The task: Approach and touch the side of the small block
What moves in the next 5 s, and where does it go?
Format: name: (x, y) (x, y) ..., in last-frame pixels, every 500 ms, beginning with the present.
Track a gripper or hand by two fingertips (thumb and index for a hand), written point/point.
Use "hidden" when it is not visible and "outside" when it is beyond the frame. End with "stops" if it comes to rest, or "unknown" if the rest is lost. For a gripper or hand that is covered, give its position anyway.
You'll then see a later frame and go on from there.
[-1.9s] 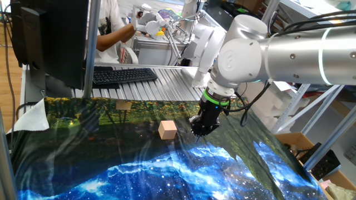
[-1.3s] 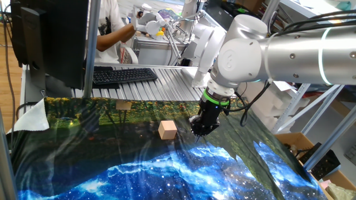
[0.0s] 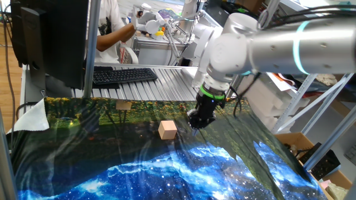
human hand on the left: (139, 15)/(142, 12) (139, 16)/(142, 13) (139, 16)/(141, 14) (139, 17)/(141, 14) (139, 18)/(141, 16) (139, 19)/(141, 16) (139, 19)/(141, 17) (139, 23)/(142, 19) (140, 26)/(142, 22) (139, 30)/(142, 26) (139, 34)/(142, 31)
gripper: (191, 132)/(191, 132) (187, 126)/(187, 126) (186, 126)/(186, 126) (185, 126)/(185, 126) (184, 127)/(184, 127) (184, 128)/(184, 128) (185, 132)/(185, 132) (190, 141)/(190, 141) (192, 146)/(192, 146) (191, 147)/(191, 147) (190, 148)/(190, 148)

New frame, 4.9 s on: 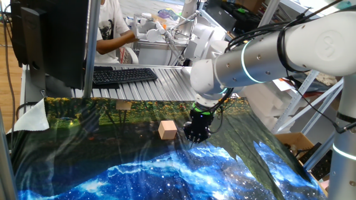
human hand on the left: (139, 34)/(142, 31) (137, 35)/(141, 35) (135, 36)/(140, 40) stops
gripper: (191, 147)/(191, 147) (186, 150)/(186, 150) (183, 154)/(183, 154) (181, 155)/(181, 155) (180, 155)/(180, 155) (181, 154)/(181, 154) (180, 148)/(180, 148) (178, 146)/(178, 146) (178, 146)/(178, 146) stops

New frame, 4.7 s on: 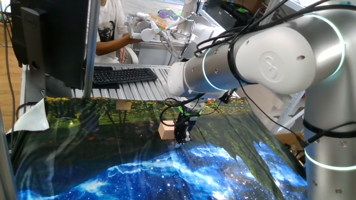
gripper: (176, 146)/(176, 146) (175, 144)/(175, 144) (174, 143)/(174, 143) (173, 142)/(173, 142) (172, 141)/(172, 141) (171, 139)/(171, 139) (171, 137)/(171, 137) (171, 136)/(171, 136) (171, 139)/(171, 139) (173, 142)/(173, 142) (174, 141)/(174, 141)

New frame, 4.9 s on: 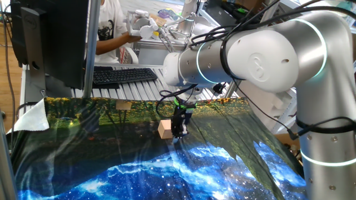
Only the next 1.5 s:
human hand on the left: (135, 33)/(142, 38) (136, 30)/(145, 34) (139, 31)/(148, 35) (136, 61)/(142, 62)

